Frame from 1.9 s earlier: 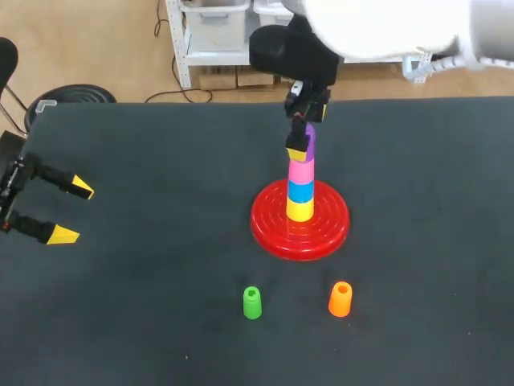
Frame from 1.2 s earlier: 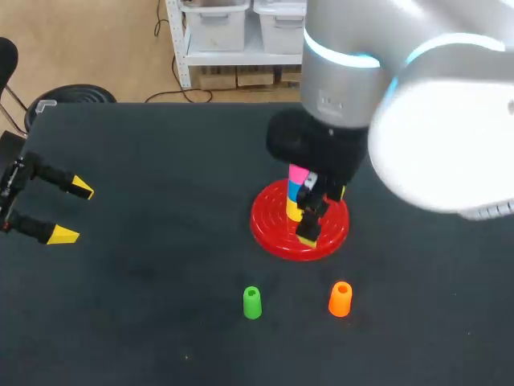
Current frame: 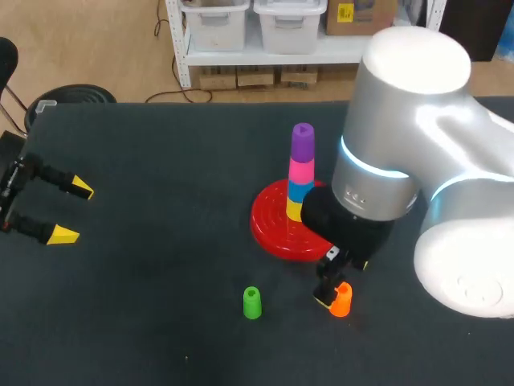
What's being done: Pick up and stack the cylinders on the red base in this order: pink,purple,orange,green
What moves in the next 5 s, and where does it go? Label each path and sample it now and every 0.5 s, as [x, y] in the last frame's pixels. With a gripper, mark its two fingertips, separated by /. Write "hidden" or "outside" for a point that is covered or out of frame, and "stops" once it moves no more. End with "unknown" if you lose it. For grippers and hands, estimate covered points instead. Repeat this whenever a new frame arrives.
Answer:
orange cylinder: [341, 299] [341, 299] [341, 299] [340, 301] [339, 297] [335, 227] [330, 157] [323, 124] [313, 116] [307, 113] [306, 115]
right gripper: [324, 306]/[360, 269] [322, 316]/[357, 279] [321, 314]/[353, 281] [330, 302]/[347, 286] [329, 300]/[346, 283] [326, 230]/[342, 212] [322, 159]/[337, 141] [315, 126]/[329, 108] [306, 118]/[319, 100] [301, 114]/[312, 97] [300, 117]/[311, 99]

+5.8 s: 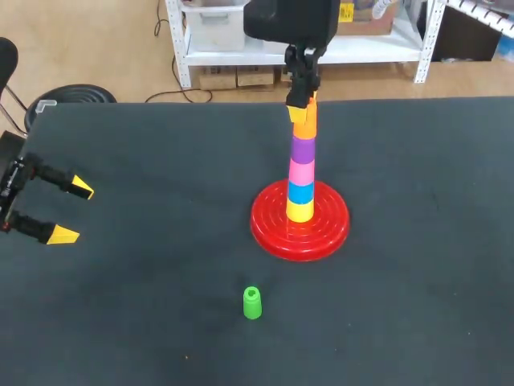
right gripper: [298, 121]/[309, 102] [297, 124]/[308, 104] [298, 126]/[309, 106] [297, 123]/[308, 103] [297, 123]/[308, 103] [295, 130]/[308, 105] [292, 136]/[308, 100] [282, 125]/[304, 88] [248, 154]/[263, 107] [234, 222]/[248, 174] [236, 278]/[250, 229]

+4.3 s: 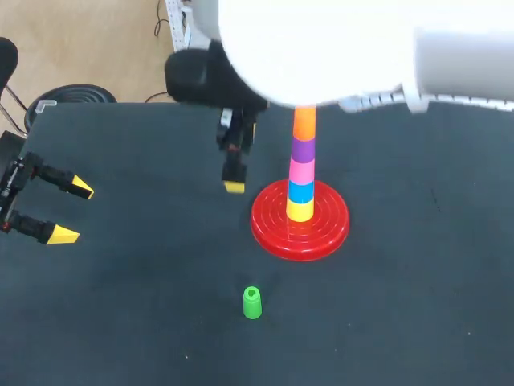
green cylinder: [252, 302] [252, 302] [252, 302] [252, 302] [252, 302] hidden hidden [251, 305] [250, 305] [255, 257] [267, 164]
right gripper: [234, 191]/[247, 143] [234, 269]/[249, 220] [239, 292]/[251, 242] [244, 315]/[253, 265] [249, 335]/[256, 284] [253, 338]/[259, 288] [251, 335]/[258, 285] [251, 322]/[256, 293] [250, 314]/[253, 295] [256, 263]/[259, 245] [267, 169]/[271, 151]

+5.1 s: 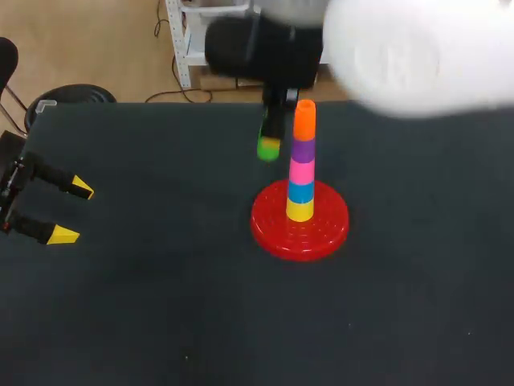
green cylinder: [269, 142] [301, 88] [304, 90] stops
right gripper: [270, 146]/[273, 129] [301, 90]/[307, 75] [304, 91]/[309, 75] [307, 94]/[313, 78] stops

